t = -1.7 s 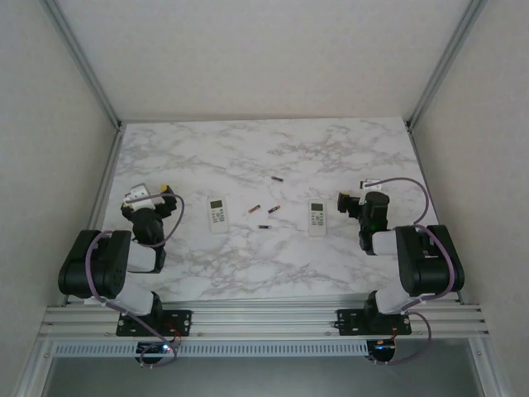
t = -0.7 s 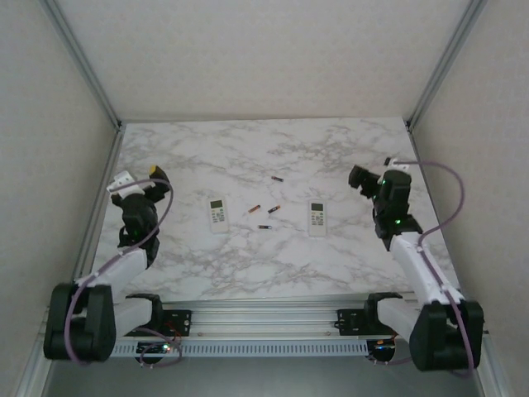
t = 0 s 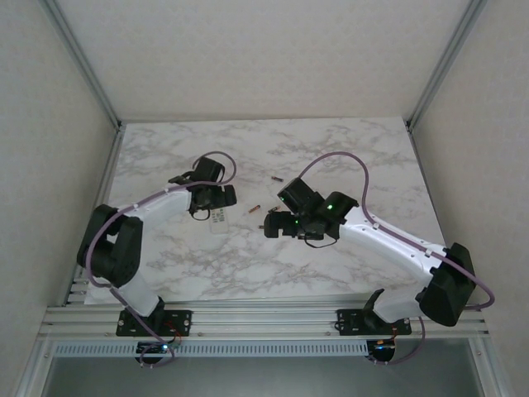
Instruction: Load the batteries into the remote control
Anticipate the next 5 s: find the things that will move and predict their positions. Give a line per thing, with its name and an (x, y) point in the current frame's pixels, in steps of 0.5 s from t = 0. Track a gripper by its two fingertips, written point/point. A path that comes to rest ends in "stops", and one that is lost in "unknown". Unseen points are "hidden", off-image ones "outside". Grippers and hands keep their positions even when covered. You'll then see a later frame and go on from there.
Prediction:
white remote control: (217, 215) (221, 206) (244, 163) (259, 133) (259, 137) (258, 148) (258, 158) (257, 151) (253, 143) (254, 145) (255, 149)
robot's left gripper: (202, 204)/(229, 198) (208, 213)/(222, 211) (251, 148)/(256, 144) (264, 129)/(261, 124) (245, 127)/(247, 115) (247, 147)/(250, 138) (252, 148)/(253, 146) (250, 141)/(251, 140) (245, 132)/(245, 130) (244, 133)/(245, 132) (244, 137)/(245, 135)
robot's right gripper: (271, 229)/(302, 231) (278, 226)/(310, 228) (276, 161)/(296, 173) (251, 145)/(259, 152) (264, 155)/(276, 156) (256, 173)/(271, 164) (251, 177)/(275, 164) (276, 152)/(290, 166) (261, 156)/(264, 161) (264, 159)/(267, 164) (264, 163)/(267, 168)

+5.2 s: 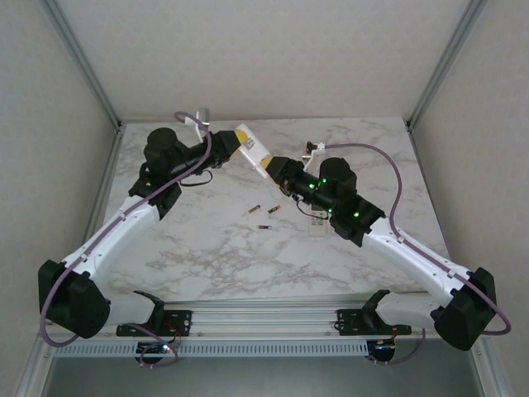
white remote control: (255, 151) (253, 152) (250, 145) (249, 144) (247, 146) (249, 152) (247, 155) (244, 155) stops
robot's left gripper: (244, 138)/(245, 136) (239, 138)/(240, 137) (237, 133)/(238, 132) (235, 132)/(235, 130) (235, 134)/(236, 132) (239, 141)/(241, 140) (241, 144)/(243, 143) (234, 142)/(236, 141) stops
robot's right gripper: (264, 164)/(268, 169) (265, 170)/(270, 177) (264, 171)/(269, 179) (266, 170)/(271, 176) (263, 162)/(269, 172) (255, 160)/(264, 172) (256, 166)/(263, 176) (260, 172)/(266, 181) (251, 168)/(262, 183) (249, 171)/(256, 181) (250, 172)/(256, 181)

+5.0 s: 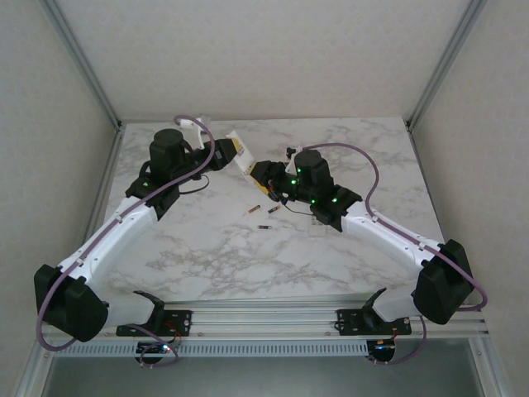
white remote control: (243, 156) (233, 173) (224, 190) (219, 203) (218, 212) (219, 218) stops
robot's left gripper: (234, 144)/(237, 143) (225, 147)/(227, 146) (211, 180)/(214, 178) (206, 203)/(208, 201) (206, 215)/(211, 209) (191, 218)/(203, 207) (181, 179)/(209, 174) (177, 196)/(205, 195) (168, 191)/(198, 188) stops
robot's right gripper: (250, 172)/(256, 181) (272, 182)/(277, 189) (285, 225)/(295, 230) (284, 225)/(297, 230) (288, 223)/(302, 229) (284, 219)/(301, 226) (250, 200)/(263, 204) (252, 214)/(265, 203) (251, 214)/(258, 199) (254, 215)/(259, 202) (250, 194)/(267, 190)

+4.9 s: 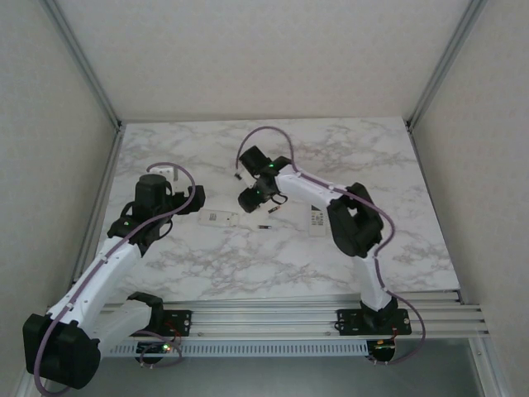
orange battery: (254, 208) (254, 208) (254, 208) (255, 208) (243, 214) (231, 223) stops
black and orange battery: (274, 209) (279, 220) (284, 230) (288, 241) (296, 252) (300, 259) stops
robot's left gripper: (167, 192)/(197, 189) (168, 190)/(197, 188) (168, 190)/(197, 188) (168, 190)/(197, 188) (160, 190)/(190, 186) (157, 190)/(188, 185) (157, 190)/(188, 184) (173, 198)/(200, 188) (181, 209)/(202, 200) (186, 212)/(205, 204) (189, 217)/(206, 208)
robot's right gripper: (248, 205)/(263, 193) (251, 205)/(264, 211) (251, 205)/(258, 209) (254, 207)/(256, 208) (235, 213)/(237, 214) (230, 221)/(232, 221) (229, 219)/(233, 220) (234, 222)/(239, 223) (234, 216)/(238, 217) stops

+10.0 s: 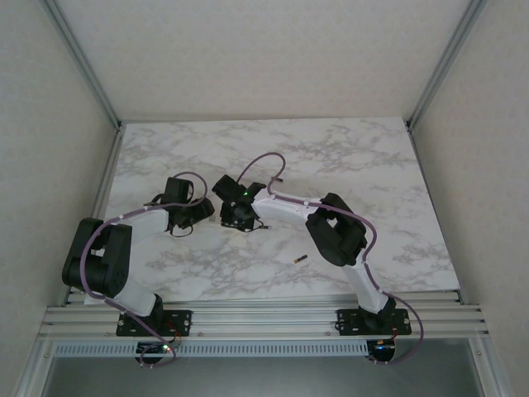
robot's right gripper: (228, 223)/(234, 225) (230, 223)/(235, 224) (232, 220)/(236, 221) (231, 220)/(234, 220) (230, 218)/(233, 219) (231, 217)/(233, 217) (227, 210)/(230, 210) (229, 217)/(234, 217) stops

